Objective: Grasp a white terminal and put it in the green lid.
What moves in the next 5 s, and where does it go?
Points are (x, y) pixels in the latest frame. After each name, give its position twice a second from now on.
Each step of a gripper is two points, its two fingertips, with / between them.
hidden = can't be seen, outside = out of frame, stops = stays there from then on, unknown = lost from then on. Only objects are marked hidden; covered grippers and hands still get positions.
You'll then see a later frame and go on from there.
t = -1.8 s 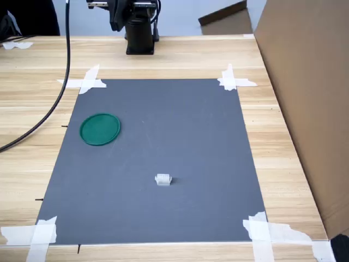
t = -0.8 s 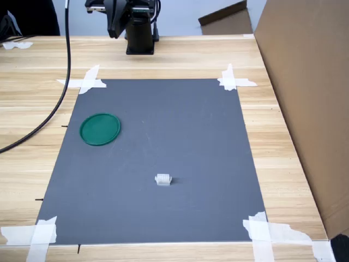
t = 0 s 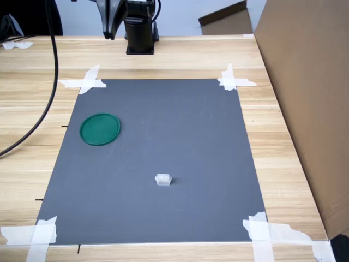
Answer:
gripper: (112, 39)/(112, 39) (118, 58)/(118, 58) (130, 68)/(130, 68) (119, 88)/(119, 88) (152, 107)/(152, 107) (145, 134)/(145, 134) (169, 132)/(169, 132) (166, 142)/(155, 163) (164, 135)/(159, 166) (165, 151)/(153, 179) (163, 158)/(155, 188)

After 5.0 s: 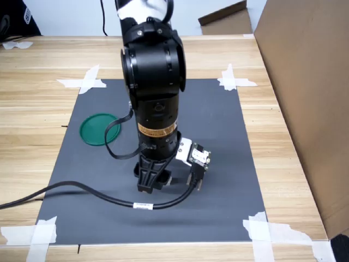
white terminal: (163, 180) hidden hidden hidden hidden (162, 158) hidden hidden hidden (98, 121) (98, 121)
gripper: (163, 158)/(155, 188) (165, 161)/(160, 190) (164, 166)/(159, 194) (162, 176)/(160, 182) (163, 173)/(161, 178) (131, 132)/(126, 136) (95, 108)/(91, 110) (96, 120)/(91, 123) (106, 116)/(90, 129) (108, 108)/(77, 118) (91, 47)/(91, 47)

